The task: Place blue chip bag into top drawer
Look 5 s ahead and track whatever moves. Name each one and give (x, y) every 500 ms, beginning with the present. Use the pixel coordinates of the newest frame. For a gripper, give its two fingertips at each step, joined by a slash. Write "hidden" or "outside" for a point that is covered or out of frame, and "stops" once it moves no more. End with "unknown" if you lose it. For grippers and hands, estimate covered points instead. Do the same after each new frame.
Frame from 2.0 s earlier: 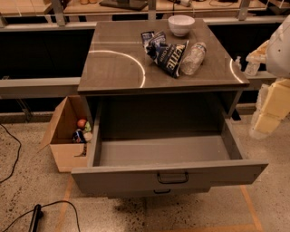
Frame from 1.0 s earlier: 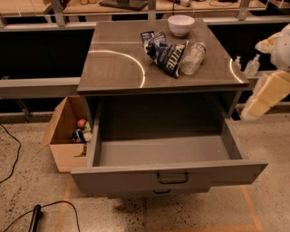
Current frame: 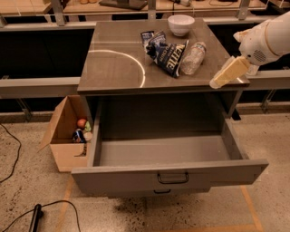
blue chip bag: (166, 54) (166, 54) (166, 54) (166, 54) (166, 54) (166, 54) (166, 54) (163, 55) (163, 53) (166, 50) (171, 50)
robot gripper with yellow fingers: (213, 85)/(235, 36) (198, 73)/(223, 31) (188, 66)/(213, 27) (177, 60)/(202, 25) (167, 57)/(191, 25) (159, 58)/(181, 27) (152, 63)/(171, 32) (151, 64)/(162, 43) (155, 59)/(163, 43) (160, 54)/(168, 40) (164, 53)/(174, 39)

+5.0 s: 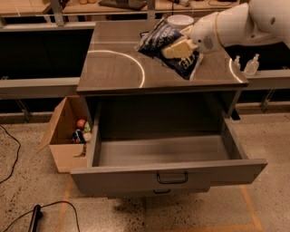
blue chip bag: (171, 50) (166, 80) (162, 94) (163, 102) (164, 115) (162, 128) (160, 140) (157, 143) (155, 143) (171, 145) (169, 145)
robot gripper with yellow fingers: (164, 53)/(174, 39) (159, 82)/(169, 68) (155, 96)/(165, 82) (156, 105)/(166, 90) (158, 118)/(167, 102) (156, 131)/(165, 115) (155, 143)/(163, 127) (152, 147)/(161, 130) (149, 150)/(158, 128) (149, 146)/(162, 117) (161, 129)/(169, 114)

